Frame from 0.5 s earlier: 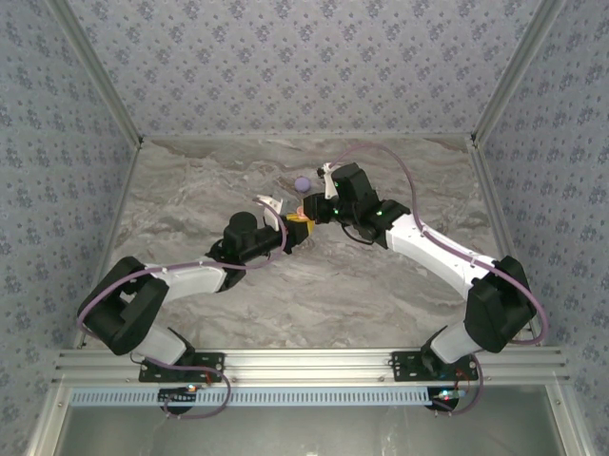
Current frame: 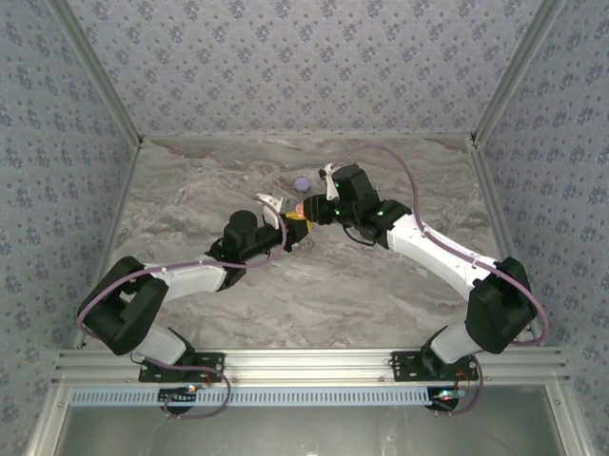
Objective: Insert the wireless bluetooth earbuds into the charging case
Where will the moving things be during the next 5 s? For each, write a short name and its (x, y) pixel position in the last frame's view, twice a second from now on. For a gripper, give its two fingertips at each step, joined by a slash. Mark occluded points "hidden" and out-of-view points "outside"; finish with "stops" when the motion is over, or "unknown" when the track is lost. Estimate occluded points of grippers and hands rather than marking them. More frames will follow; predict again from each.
pink round charging case: (304, 210) (307, 210) (311, 210) (313, 211) (314, 213) (314, 215) (307, 211) (300, 209) (301, 215) (301, 220) (302, 222)
robot's left gripper: (307, 217)/(310, 219) (304, 215)/(308, 218) (309, 216)/(312, 220) (315, 217)/(317, 221) (315, 217)/(317, 222) (314, 217)/(316, 221) (305, 208)/(309, 210) (297, 210)/(302, 210) (299, 220)/(303, 219) (301, 226)/(305, 225) (296, 226)/(308, 223)
robot's right gripper: (306, 206)/(315, 205) (318, 200)/(331, 199) (335, 198)/(341, 198) (324, 206)/(327, 206) (317, 204)/(320, 204) (318, 204)/(320, 203) (336, 202)/(342, 202) (344, 205)/(349, 205) (346, 207)/(352, 207) (347, 209)/(353, 209) (348, 210)/(356, 210)

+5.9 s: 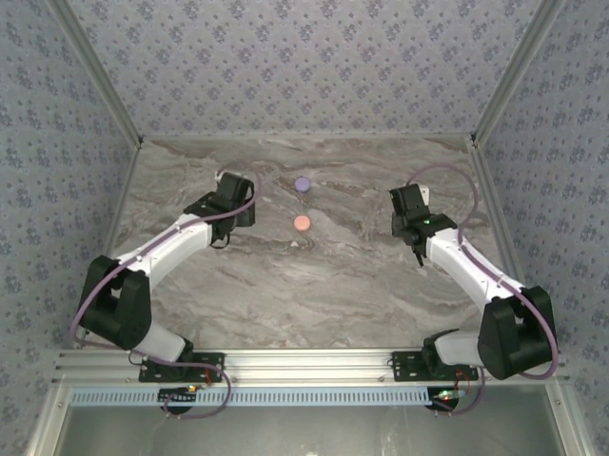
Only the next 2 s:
robot's left gripper: (219, 209)/(245, 209) (170, 222)/(203, 218) (176, 224)/(209, 222) (180, 221)/(212, 222) (175, 216)/(207, 214)
robot's right gripper: (404, 222)/(422, 223) (424, 225)/(445, 231) (413, 225)/(436, 228) (412, 217)/(434, 218) (402, 219)/(434, 219)

